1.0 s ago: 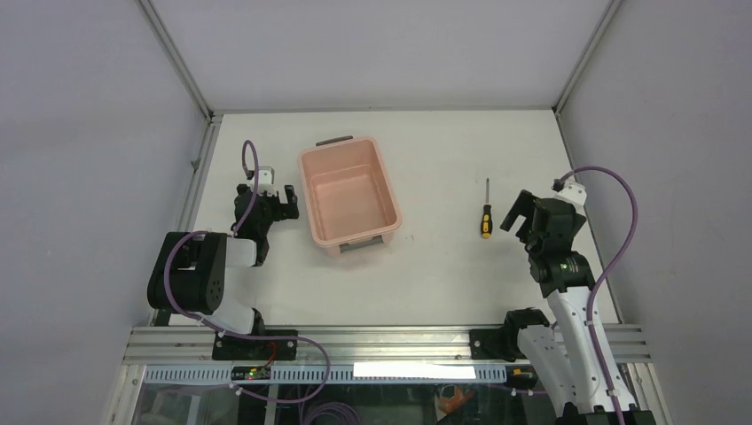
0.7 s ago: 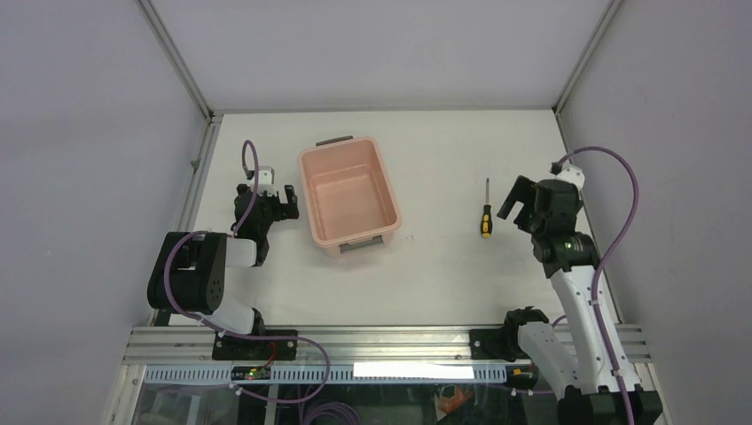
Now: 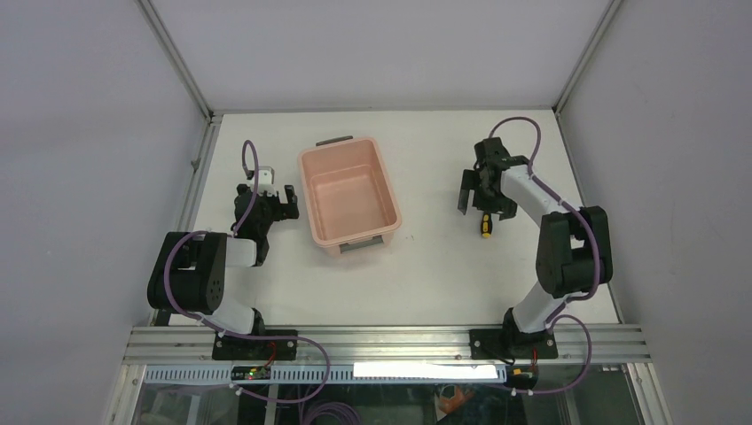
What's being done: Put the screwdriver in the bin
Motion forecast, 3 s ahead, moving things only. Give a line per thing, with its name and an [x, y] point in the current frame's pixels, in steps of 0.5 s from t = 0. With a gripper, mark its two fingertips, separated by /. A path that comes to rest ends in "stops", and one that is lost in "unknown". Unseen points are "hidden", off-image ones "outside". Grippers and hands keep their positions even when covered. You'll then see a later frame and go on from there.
black and yellow screwdriver: [486, 209] [483, 208] [415, 155] [366, 196] [356, 208] stops
right gripper: [463, 212]/[502, 218] [477, 215]/[487, 217] [412, 173]/[423, 173] [365, 212]/[375, 209] [352, 219]/[389, 211] [432, 166]/[477, 169] [505, 186]/[549, 201]

